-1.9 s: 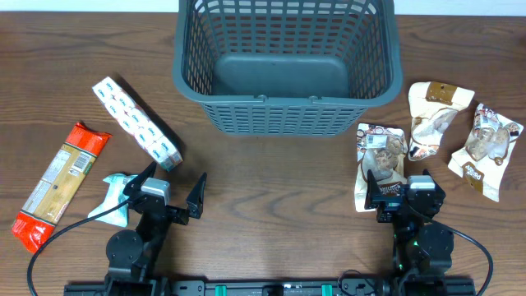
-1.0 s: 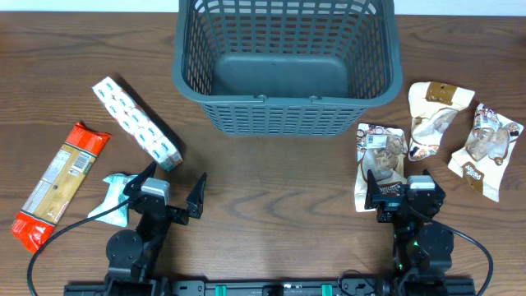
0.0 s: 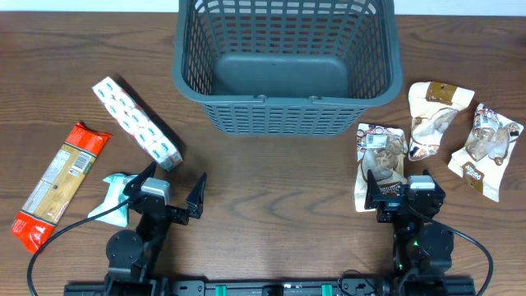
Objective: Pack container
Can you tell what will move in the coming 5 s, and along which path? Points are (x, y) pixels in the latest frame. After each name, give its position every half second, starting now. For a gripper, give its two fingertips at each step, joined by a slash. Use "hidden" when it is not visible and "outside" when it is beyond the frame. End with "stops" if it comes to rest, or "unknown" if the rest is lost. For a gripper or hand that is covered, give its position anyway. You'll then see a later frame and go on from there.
beige and brown snack pouch: (384, 168) (384, 168) (384, 168) (384, 168) (384, 168) (384, 168) (384, 167) (383, 164) (391, 152) (443, 73) (381, 38)
robot's left gripper: (157, 164)/(199, 175) (141, 166)/(185, 169) (128, 171)/(172, 168) stops
robot's right gripper: (375, 172)/(420, 172) (386, 159)/(435, 160) (401, 167)/(458, 164) (422, 162)/(482, 168) (395, 149)/(442, 150) (380, 153)/(422, 154) (370, 161)/(406, 162) (383, 158)/(387, 158) (389, 149)/(393, 150) (481, 55)/(487, 57) outside

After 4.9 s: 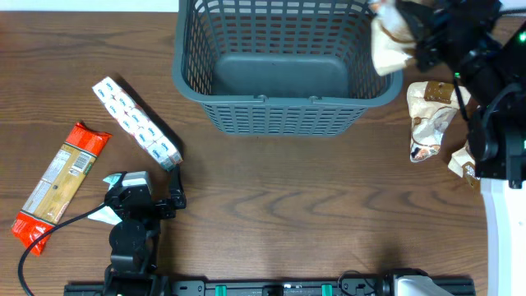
beige and brown snack pouch: (395, 35) (324, 50) (281, 68) (278, 84) (274, 86) stops
beige and brown snack pouch: (434, 118) (434, 118) (434, 118) (434, 118) (434, 118) (434, 118) (434, 118) (434, 118) (432, 118) (438, 91) (411, 25)
robot's right gripper: outside outside (274, 75)/(276, 71) (275, 97)/(284, 69) outside (465, 55)/(515, 69) (425, 106)/(464, 120) (412, 120)/(449, 131) (415, 127)/(432, 131) (424, 127)/(424, 127) (435, 9)/(436, 8)

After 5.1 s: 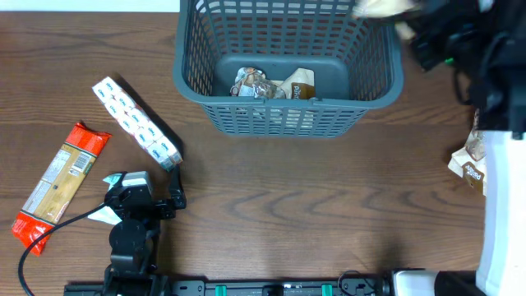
beige and brown snack pouch: (390, 12) (293, 37) (302, 81) (304, 86) stops
beige and brown snack pouch: (487, 151) (487, 151) (487, 151) (487, 151) (487, 151) (487, 151) (487, 151) (487, 136) (487, 110) (467, 83) (366, 51)
robot's right gripper: (396, 14)/(396, 13) (312, 46)/(312, 46) (305, 96)/(312, 68) (345, 24)/outside outside (489, 124)/outside (470, 132)/(505, 152) (467, 140)/(486, 150) (469, 141)/(469, 141) (485, 51)/(486, 51) (346, 44)/(346, 43)

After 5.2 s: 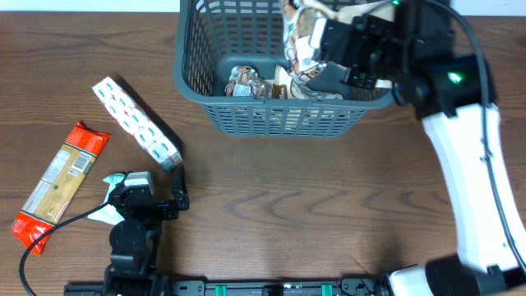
beige and brown snack pouch: (333, 41) (319, 68) (315, 76) stops
long multipack of pocket tissues: (137, 123) (137, 123) (137, 123) (137, 123) (137, 123) (137, 123) (137, 123) (137, 123) (138, 125) (140, 127) (117, 71)
robot's left gripper: (133, 172)/(176, 169) (133, 172)/(176, 170) (133, 176)/(176, 174) (76, 181)/(133, 167) (92, 127)/(145, 115) (98, 115)/(136, 90) (123, 123)/(153, 100) (116, 138)/(145, 114) (139, 139)/(150, 130) (146, 137)/(151, 132) (114, 75)/(123, 73)
robot's right gripper: (326, 49)/(326, 49) (305, 87)/(310, 71) (352, 9)/outside (462, 40)/(515, 41) (407, 94)/(442, 100) (399, 105)/(432, 112) stops

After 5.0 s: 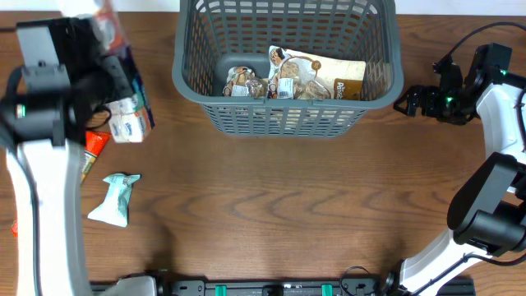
long multipack of pocket tissues: (116, 67) (200, 38) (257, 34) (265, 56) (261, 62) stops
robot's left gripper: (117, 70)/(126, 69) (206, 27)/(215, 36) (251, 14)/(256, 23) (253, 53)/(259, 70) outside/(251, 39) (50, 104)/(114, 115) (82, 190)/(118, 157) (83, 191)/(124, 167) (86, 185)/(132, 189) (102, 195)/(142, 203) (92, 193)/(131, 196)

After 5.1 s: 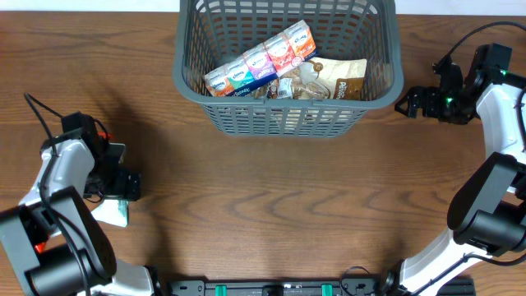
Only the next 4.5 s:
small light teal packet: (116, 200) (116, 200) (119, 195) (151, 118) (182, 41) hidden hidden hidden (245, 104) (245, 104)
robot's left gripper: (93, 194)/(132, 197) (112, 190)/(131, 191) (121, 187)/(124, 187) (123, 116)/(126, 116) (183, 20)/(186, 22) (247, 42)/(248, 44) (264, 57)/(276, 91) outside/(218, 47) (12, 83)/(73, 103) (32, 133)/(79, 145)

